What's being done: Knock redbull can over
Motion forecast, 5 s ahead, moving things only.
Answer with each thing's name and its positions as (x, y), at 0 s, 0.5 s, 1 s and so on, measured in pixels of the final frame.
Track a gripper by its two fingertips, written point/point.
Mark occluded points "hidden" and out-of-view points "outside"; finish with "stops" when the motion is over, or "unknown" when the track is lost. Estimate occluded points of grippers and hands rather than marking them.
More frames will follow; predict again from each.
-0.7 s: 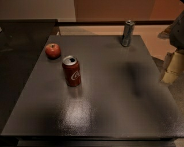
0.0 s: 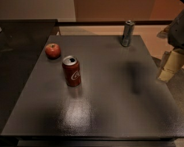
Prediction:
robot gripper: (160, 81)/(158, 35) (154, 73)/(157, 32) (147, 64)/(156, 28) (141, 57)/(155, 25) (136, 52)/(153, 25) (131, 47)/(150, 24) (127, 43)/(144, 24) (123, 39)/(136, 23) (121, 37)/(131, 23) (122, 34)/(128, 25) (124, 31)/(128, 26)

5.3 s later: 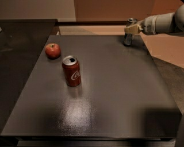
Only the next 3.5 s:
silver and blue Red Bull can: (130, 32) (132, 33) (133, 36) (134, 41) (135, 46) (130, 50) (125, 53) (124, 54)
robot gripper: (126, 30)/(129, 26) (128, 32)/(130, 27) (128, 37)/(131, 32) (129, 43)/(131, 37) (129, 49)/(131, 43) (125, 54)/(128, 47) (121, 58)/(124, 51) (120, 59)/(123, 52)

